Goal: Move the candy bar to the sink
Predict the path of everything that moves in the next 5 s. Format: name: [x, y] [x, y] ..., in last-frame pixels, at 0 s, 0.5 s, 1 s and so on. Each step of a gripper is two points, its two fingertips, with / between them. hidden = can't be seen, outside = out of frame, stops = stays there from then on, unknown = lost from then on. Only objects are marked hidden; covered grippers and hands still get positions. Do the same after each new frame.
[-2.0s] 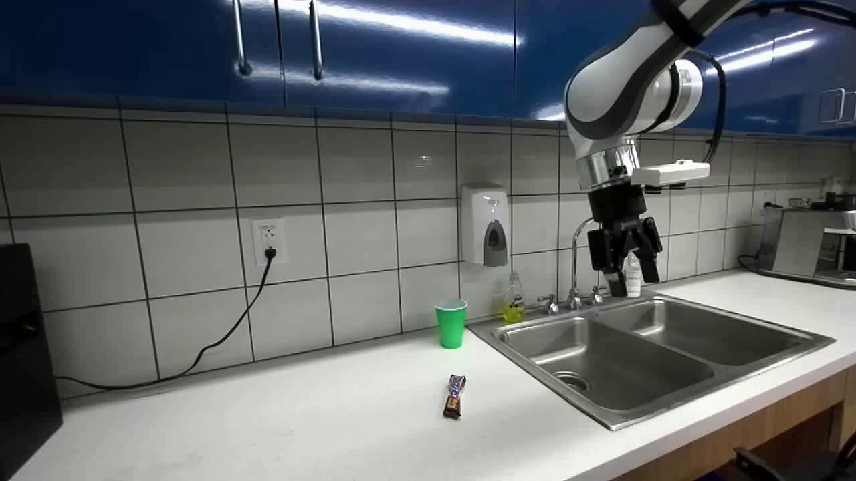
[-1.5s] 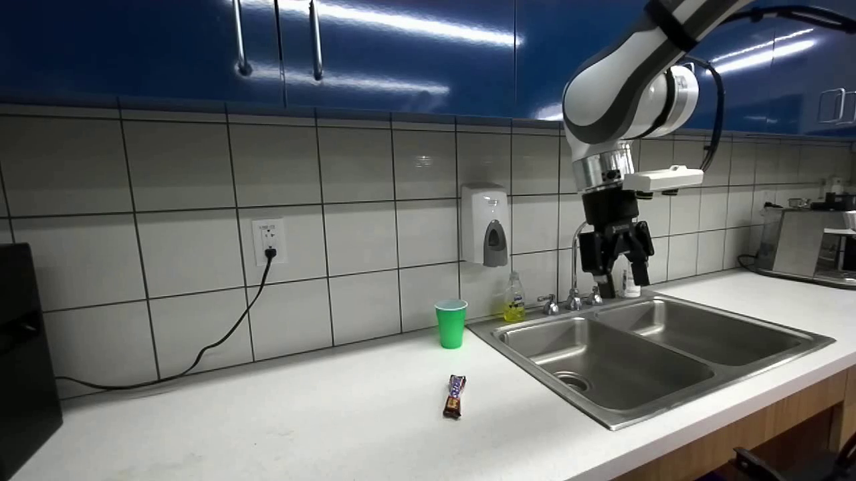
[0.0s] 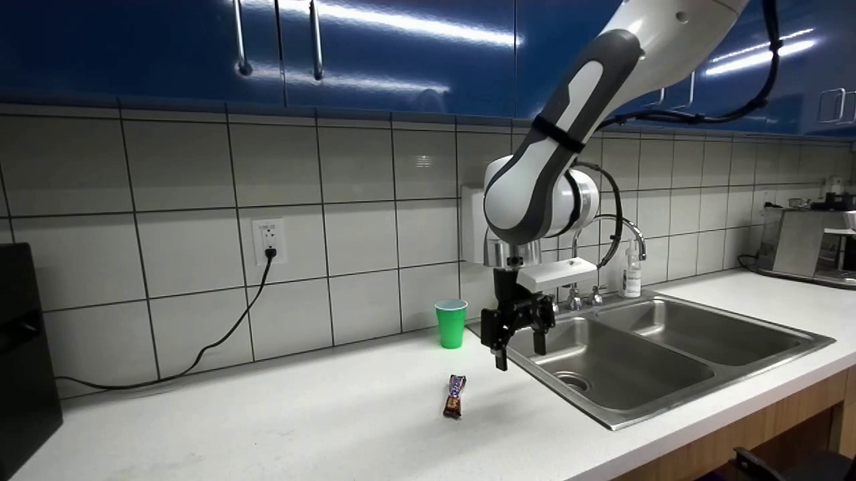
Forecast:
gripper: [537, 353]/[504, 368] [510, 358]/[477, 372] [489, 373]/[456, 387] [480, 379]/[447, 394] [480, 382]/[447, 396] [476, 387]/[437, 396] [474, 389]/[433, 393] [475, 391]/[434, 393] [477, 388]/[436, 389] [476, 391]/[436, 392] [464, 397]/[448, 397]

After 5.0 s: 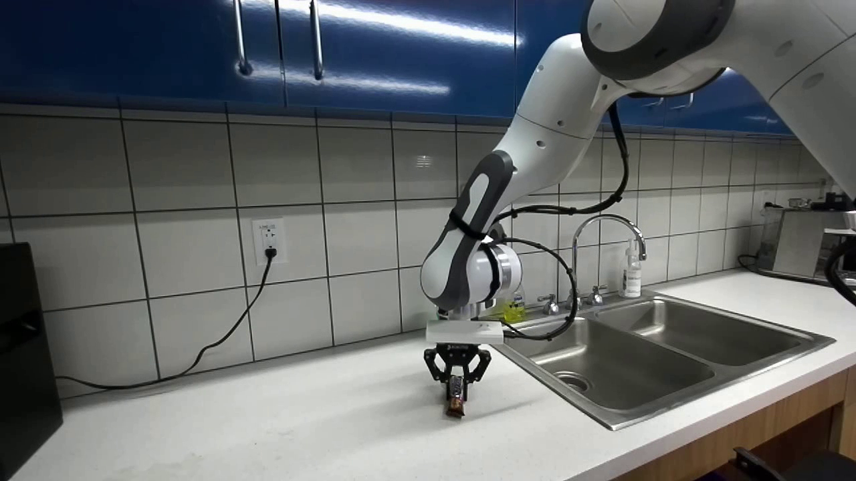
brown wrapped candy bar: [456, 397] [456, 397] [457, 395] [458, 380] [469, 366] [508, 357] [552, 350] [584, 352] [596, 367] [602, 383] [602, 392]
gripper: [464, 397]/[448, 397] [461, 398]/[452, 399] [461, 397]/[453, 398] [461, 382]/[452, 383] [472, 367]/[464, 368] [510, 359]/[502, 360] [554, 352]/[546, 352] [587, 352]/[579, 352] [601, 367]/[593, 367] [607, 384]/[599, 383] [606, 397]/[598, 397]

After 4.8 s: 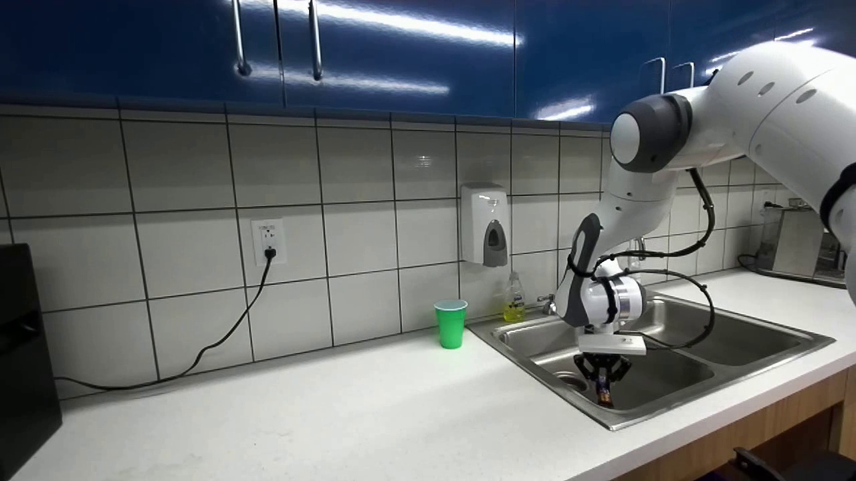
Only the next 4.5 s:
gripper: [607, 394]/[599, 393] [605, 400]/[597, 400] [611, 398]/[587, 398] [605, 382]/[571, 382] [601, 361]/[567, 362] [599, 350]/[566, 354] [607, 351]/[575, 359] [625, 363]/[595, 374] [647, 375]/[618, 390] [647, 377]/[619, 392]

